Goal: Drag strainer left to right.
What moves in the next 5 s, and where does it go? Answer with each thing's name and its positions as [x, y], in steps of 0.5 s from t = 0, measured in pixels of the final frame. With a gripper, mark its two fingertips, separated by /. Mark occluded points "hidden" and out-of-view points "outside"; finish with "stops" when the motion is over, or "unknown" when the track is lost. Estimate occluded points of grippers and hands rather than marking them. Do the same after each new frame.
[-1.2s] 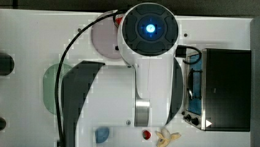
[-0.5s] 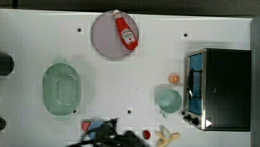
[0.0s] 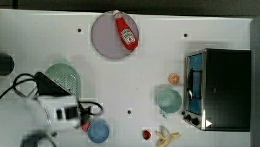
green oval strainer: [62, 89] [62, 89] [62, 89] [63, 89] [67, 89] [70, 89] [83, 88] [102, 88] [109, 88] [121, 87] [139, 88]
gripper: [84, 111]/[62, 95] [62, 110]/[51, 93] [60, 104]/[56, 86] [70, 100]/[69, 84] [75, 99]/[74, 82] [82, 98]/[81, 82] [92, 95]/[92, 78] [109, 97]/[110, 81] [120, 96]/[121, 80] [128, 95]/[128, 79] [148, 97]/[149, 81]

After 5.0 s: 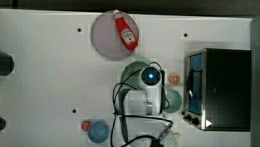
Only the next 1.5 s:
green oval strainer: [139, 88] [144, 89] stops
gripper: [146, 97]/[148, 81] [152, 96]/[152, 80] [145, 98]/[141, 82] [147, 97]/[138, 76]

